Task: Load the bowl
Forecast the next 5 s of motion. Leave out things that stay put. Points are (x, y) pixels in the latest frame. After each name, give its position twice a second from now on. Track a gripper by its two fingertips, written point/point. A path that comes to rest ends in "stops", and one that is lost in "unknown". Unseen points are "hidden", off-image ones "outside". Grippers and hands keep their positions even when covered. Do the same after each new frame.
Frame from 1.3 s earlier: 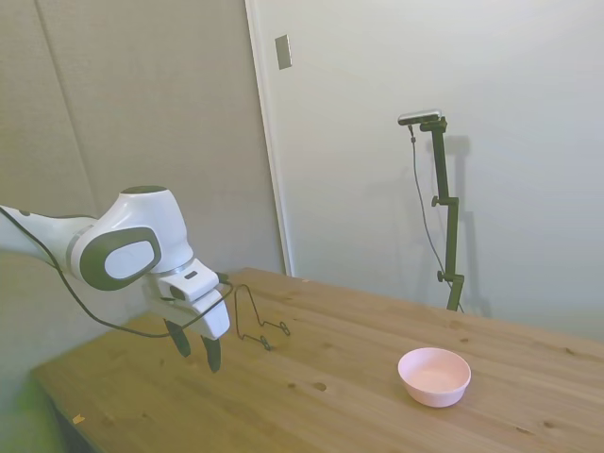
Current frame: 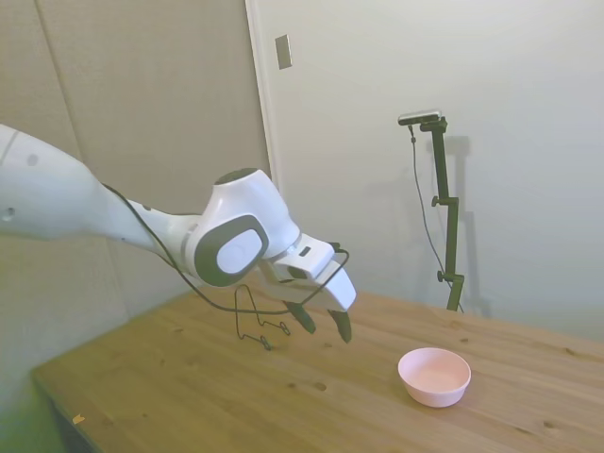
pink bowl: (434, 377) (434, 377) (434, 377) (434, 377) (434, 377) (434, 377) (422, 368) (373, 343) (316, 316) (270, 296) (266, 302)
gripper: (349, 336)/(317, 328) (401, 343)/(370, 334) (421, 360)/(389, 350) (426, 374)/(394, 363) (420, 373)/(397, 364) (417, 370)/(406, 366) (407, 361)/(406, 361) (333, 305)/(333, 305) (290, 296)/(290, 296) (256, 278)/(256, 278) (249, 281)/(249, 281)

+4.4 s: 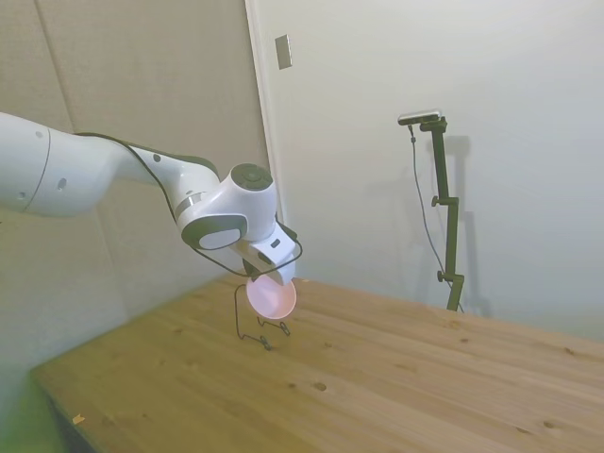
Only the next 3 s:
pink bowl: (271, 294) (267, 301) (262, 308) (261, 308) (260, 308) stops
gripper: (257, 279)/(257, 279) (249, 279)/(249, 279) (251, 288)/(251, 288) (252, 290)/(252, 290) (248, 290)/(248, 290) stops

